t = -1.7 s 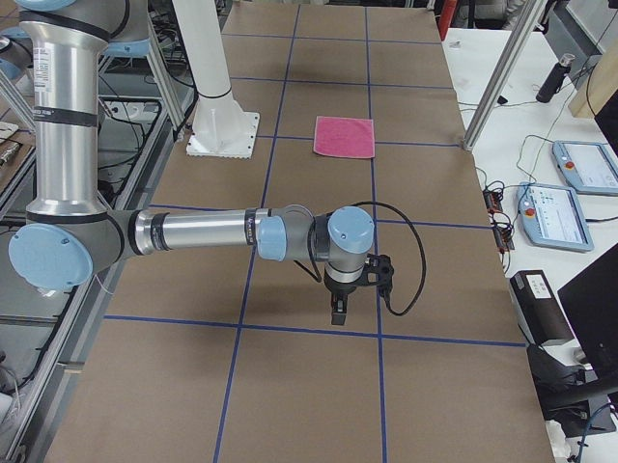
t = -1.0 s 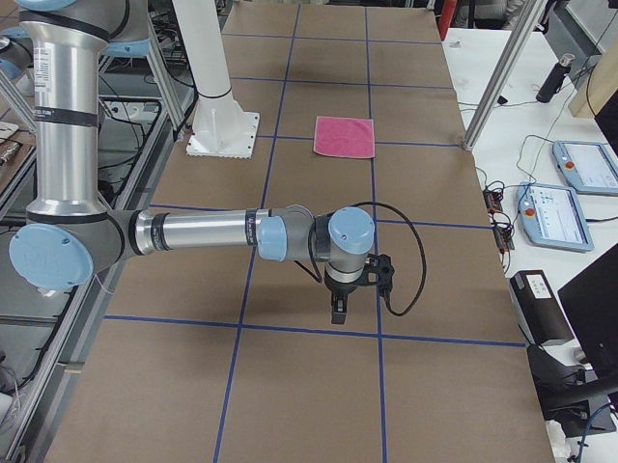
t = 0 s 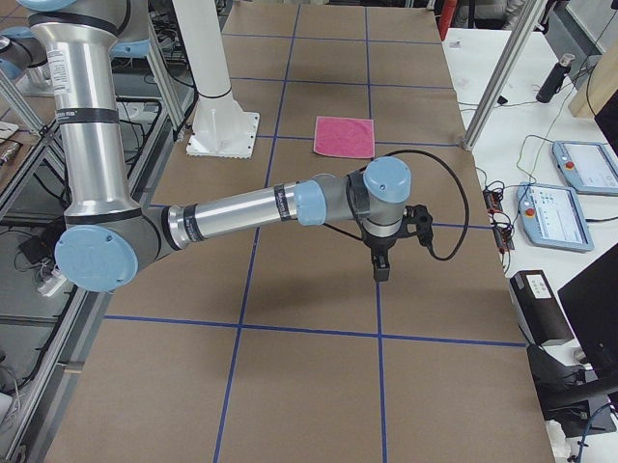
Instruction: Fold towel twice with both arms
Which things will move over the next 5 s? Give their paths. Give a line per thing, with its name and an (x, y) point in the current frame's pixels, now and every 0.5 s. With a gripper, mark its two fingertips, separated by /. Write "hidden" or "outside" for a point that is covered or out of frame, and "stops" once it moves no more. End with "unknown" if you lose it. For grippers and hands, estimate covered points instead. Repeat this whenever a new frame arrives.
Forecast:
robot's left gripper: outside (367, 10)/(363, 18) (359, 43)/(359, 50) (351, 70)/(354, 76) (347, 78)/(351, 85) stops
robot's right gripper: (374, 243)/(379, 275) (396, 198)/(403, 226) (382, 166)/(382, 192) (354, 149)/(350, 172) (334, 134)/(328, 154) (325, 136)/(318, 153) (323, 138)/(316, 154) (322, 142)/(316, 155) (319, 142)/(315, 153) (318, 144)/(316, 149) (316, 145)/(316, 145)

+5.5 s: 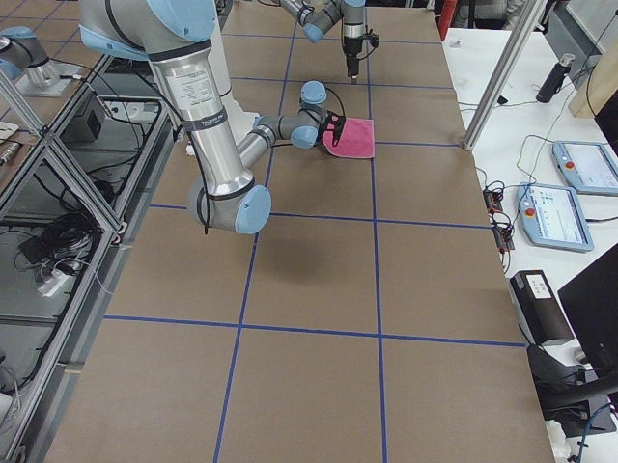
robot's left gripper: (348, 78)/(351, 84) (348, 80)/(351, 87) (338, 94)/(342, 100) (327, 104)/(331, 111) (321, 112)/(324, 119) (320, 115)/(322, 121) (318, 117)/(321, 123) (316, 119)/(319, 124) stops
robot's right gripper: (320, 141)/(319, 141) (325, 141)/(325, 141) (327, 141)/(327, 142) (330, 141)/(330, 141) stops

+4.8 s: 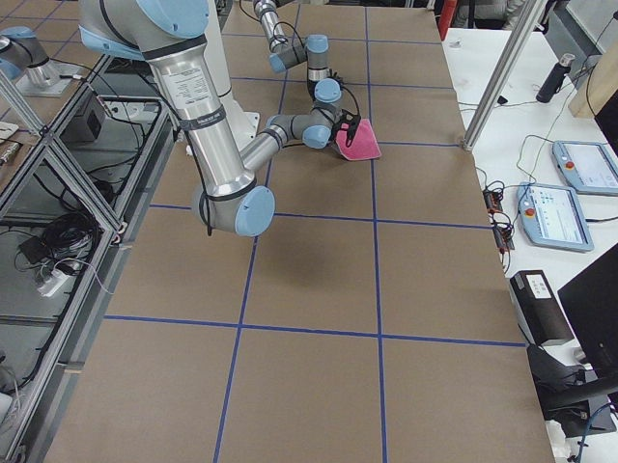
robot's left gripper: (316, 122)/(318, 126) (316, 124)/(317, 125) (316, 124)/(317, 126) (316, 125)/(316, 125) (317, 123)/(317, 123) (319, 120)/(319, 120) (316, 113)/(316, 113) (311, 108)/(311, 108) (320, 109)/(320, 109) (334, 110)/(334, 110) (342, 108)/(342, 108)
robot's right gripper: (333, 140)/(333, 140) (333, 140)/(333, 140) (333, 140)/(333, 141) (333, 140)/(333, 140) (332, 139)/(332, 139) (330, 135)/(329, 135) (325, 134)/(325, 134) (322, 131)/(322, 132) (327, 137)/(326, 137) (333, 140)/(333, 140) (339, 142)/(339, 142)

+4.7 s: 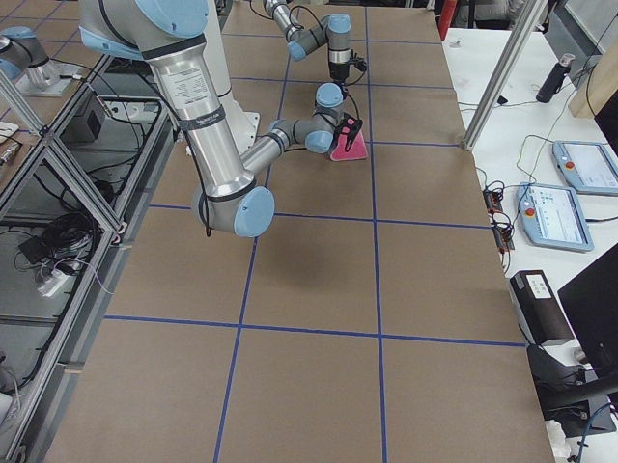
robot's left gripper: (338, 109)/(338, 109) (343, 109)/(343, 109) (343, 110)/(343, 110) (344, 110)/(344, 110) (345, 110)/(345, 110) (345, 110)/(345, 110) (346, 110)/(346, 110) (346, 111)/(346, 111) (346, 110)/(348, 112) (345, 103)/(355, 111) (356, 94)/(367, 101)
robot's right gripper: (335, 141)/(335, 141) (342, 143)/(342, 143) (347, 145)/(347, 145) (351, 144)/(351, 144) (353, 144)/(353, 144) (356, 143)/(356, 143) (356, 143)/(356, 143) (356, 144)/(356, 144) (358, 142)/(355, 146) (361, 134)/(351, 151) (361, 139)/(349, 156)

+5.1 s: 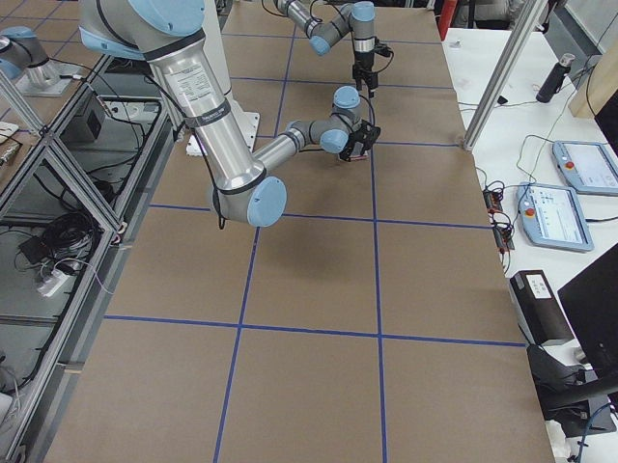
pink and grey towel: (352, 139) (352, 139) (352, 139) (352, 139) (353, 139) (353, 139) (349, 140) (344, 140) (337, 139) (325, 134) (314, 129)
robot's left gripper: (358, 91)/(369, 98) (361, 86)/(372, 92) (362, 85)/(373, 91) (362, 85)/(373, 91) (362, 85)/(373, 91) (362, 84)/(374, 91) (366, 79)/(378, 85) stops
robot's right gripper: (360, 141)/(349, 158) (356, 145)/(344, 161) (352, 143)/(340, 159) (350, 145)/(339, 160) (348, 150)/(342, 158) (345, 154)/(344, 154) (340, 146)/(340, 146) (334, 145)/(334, 145) (326, 140)/(326, 140) (300, 123)/(300, 123) (292, 108)/(292, 108)

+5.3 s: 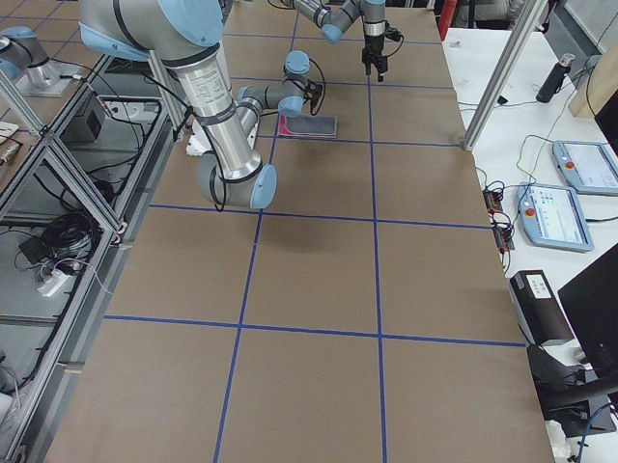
robot's left gripper: (367, 76)/(378, 82) (367, 76)/(378, 82) (361, 74)/(372, 80) (329, 84)/(340, 89) (296, 101)/(305, 108) (277, 110)/(284, 118) (276, 111)/(283, 120) (277, 113)/(284, 121) (278, 116)/(283, 121) stops
robot's right gripper: (293, 105)/(292, 107) (302, 96)/(296, 112) (333, 110)/(326, 130) (356, 127)/(352, 149) (361, 130)/(357, 152) stops

